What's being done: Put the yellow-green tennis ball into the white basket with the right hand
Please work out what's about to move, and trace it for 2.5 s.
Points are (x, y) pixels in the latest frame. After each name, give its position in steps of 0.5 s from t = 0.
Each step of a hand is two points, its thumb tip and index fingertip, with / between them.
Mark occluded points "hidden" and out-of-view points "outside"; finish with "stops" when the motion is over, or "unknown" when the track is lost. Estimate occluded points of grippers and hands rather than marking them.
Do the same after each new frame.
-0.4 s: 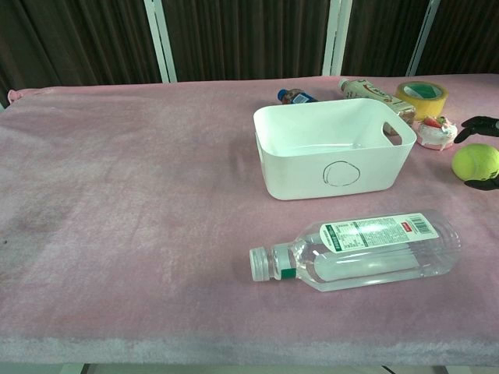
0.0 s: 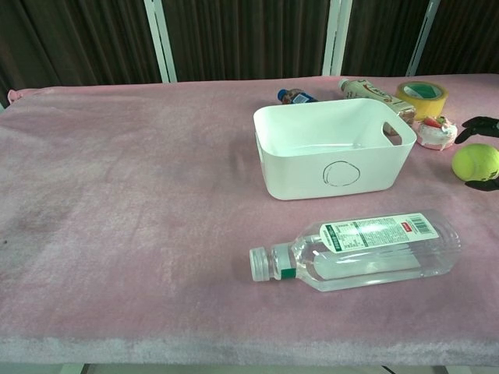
yellow-green tennis ball: (476, 163) (481, 158) (469, 127) (401, 94) (332, 155) (293, 168)
right robot hand: (465, 183)/(455, 143) (464, 175)/(459, 145) (448, 143)/(448, 115) (380, 112)/(377, 80) (348, 131)/(332, 84) outside

